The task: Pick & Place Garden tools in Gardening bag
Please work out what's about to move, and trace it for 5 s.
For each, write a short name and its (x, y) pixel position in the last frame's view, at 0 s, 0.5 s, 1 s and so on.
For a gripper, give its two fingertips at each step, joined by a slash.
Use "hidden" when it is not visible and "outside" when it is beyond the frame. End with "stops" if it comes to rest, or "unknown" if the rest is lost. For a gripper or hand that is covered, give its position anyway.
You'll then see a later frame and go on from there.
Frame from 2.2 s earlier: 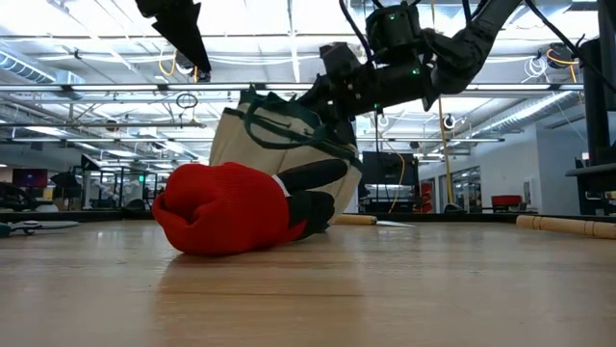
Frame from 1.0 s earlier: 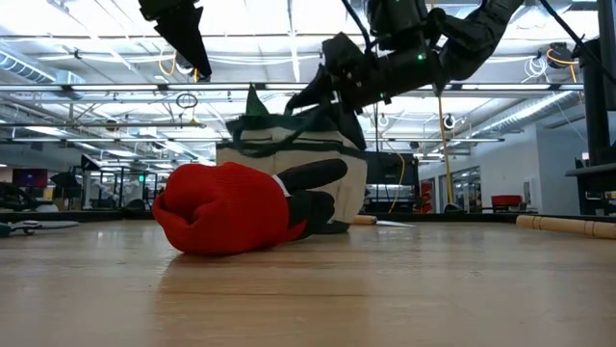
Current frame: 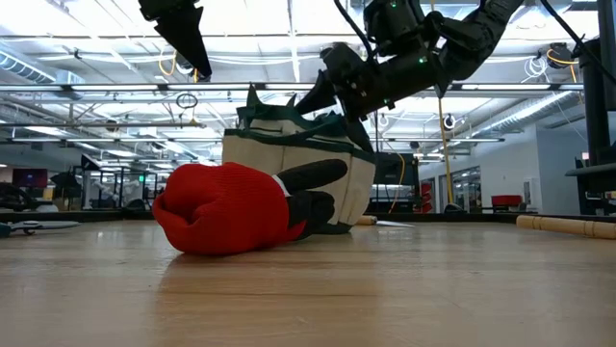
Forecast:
robot's left gripper: (211, 73)/(212, 75) (211, 73)/(212, 75) (210, 73)/(212, 75) (211, 73)/(211, 75) (244, 63)/(237, 63) (270, 114)/(264, 118) (271, 131)/(268, 131) (295, 114)/(295, 114) (309, 104)/(309, 103) stops
robot's right gripper: (301, 137)/(296, 116) (297, 126)/(295, 119) (294, 117)/(294, 117) (295, 97)/(295, 95) (321, 62)/(321, 62) (373, 74)/(373, 73) (377, 81)/(377, 81) stops

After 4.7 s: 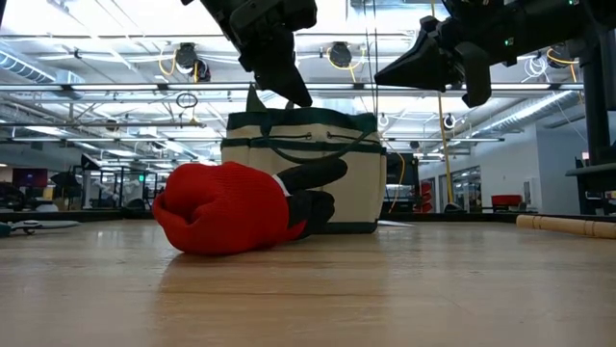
robot's left gripper: (310, 103)/(310, 102) (305, 107)/(305, 105) (302, 113)/(302, 111) (302, 113)/(302, 111) (298, 99)/(299, 94) (264, 70)/(266, 62) (243, 83)/(246, 76) stops
robot's right gripper: (377, 80)/(377, 80) (377, 81)/(376, 78) (377, 82)/(376, 78) (377, 82)/(376, 78) (378, 85)/(377, 80) (381, 100)/(380, 95) (382, 127)/(386, 125) (383, 145)/(388, 146) (375, 163)/(380, 164) (373, 200)/(379, 201) (372, 211)/(378, 212)

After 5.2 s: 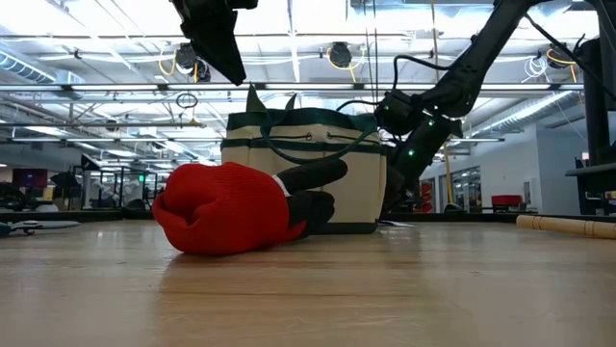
wooden-handled trowel: (372, 222) (373, 222) (378, 222) (384, 222) (395, 223) (401, 224) (401, 224) (412, 214) (416, 173) (381, 115) (346, 98)
robot's left gripper: (243, 84)/(245, 79) (243, 84)/(245, 79) (243, 84)/(245, 79) (243, 84)/(245, 79) (243, 84)/(245, 79) (243, 84)/(245, 79) (243, 84)/(245, 79) (242, 84)/(245, 79) (242, 84)/(245, 79) (249, 80)/(252, 74) (286, 59)/(291, 47)
robot's right gripper: (372, 211)/(377, 211) (379, 216)/(382, 216) (392, 222)/(393, 222) (396, 227)/(396, 227) (406, 211)/(405, 209) (382, 207)/(384, 204) (390, 226)/(391, 223) (400, 221)/(401, 220) (408, 165)/(409, 163) (371, 112)/(370, 109) (340, 100)/(339, 94)

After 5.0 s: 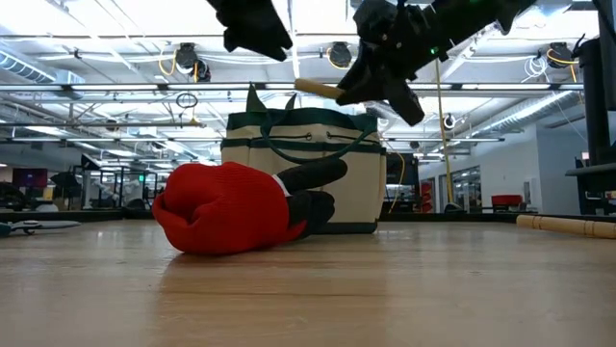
wooden-handled trowel: (346, 98) (337, 100) (336, 101) (326, 101) (299, 100) (274, 102) (287, 115) hidden hidden hidden hidden
robot's left gripper: (286, 59)/(291, 47) (309, 93)/(314, 84) (313, 100)/(316, 94) (304, 107)/(306, 104) (271, 88)/(272, 85) (245, 93)/(243, 91) (275, 107)/(273, 105) (280, 126)/(279, 125) (283, 137)/(280, 136) stops
robot's right gripper: (340, 100)/(339, 94) (332, 102)/(331, 96) (332, 102)/(331, 96) (332, 105)/(331, 92) (348, 94)/(348, 76) stops

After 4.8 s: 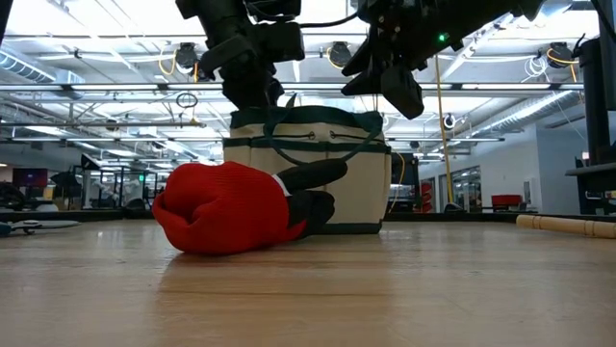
robot's left gripper: (282, 138)/(277, 136) (283, 135)/(277, 133) (276, 113)/(271, 110) (255, 88)/(250, 84) (203, 87)/(198, 80) (142, 90)/(136, 83) (64, 132)/(53, 131) outside outside outside outside
robot's right gripper: (347, 91)/(347, 75) (347, 91)/(348, 75) (348, 93)/(349, 78) (347, 92)/(351, 80) (359, 76)/(360, 73) (380, 71)/(376, 75) (390, 78)/(384, 83) stops

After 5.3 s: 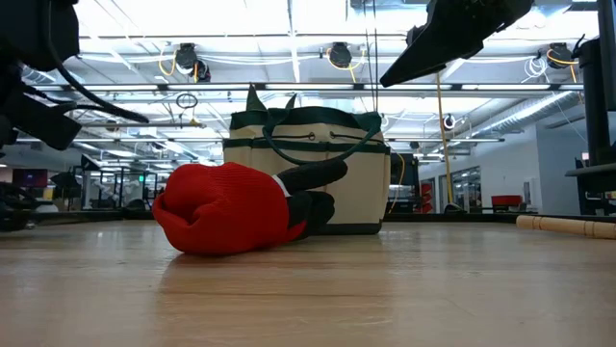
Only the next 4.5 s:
green-handled pruning shears: (26, 220) (23, 220) (24, 227) (24, 228) (24, 228) (46, 207) (100, 154) (154, 101) (218, 38) (265, 6)
robot's left gripper: outside outside outside outside outside outside outside (121, 138)/(122, 136) (216, 57)/(217, 55) outside
robot's right gripper: (391, 77)/(385, 83) (391, 78)/(385, 83) (391, 78)/(384, 82) (395, 92)/(388, 95) stops

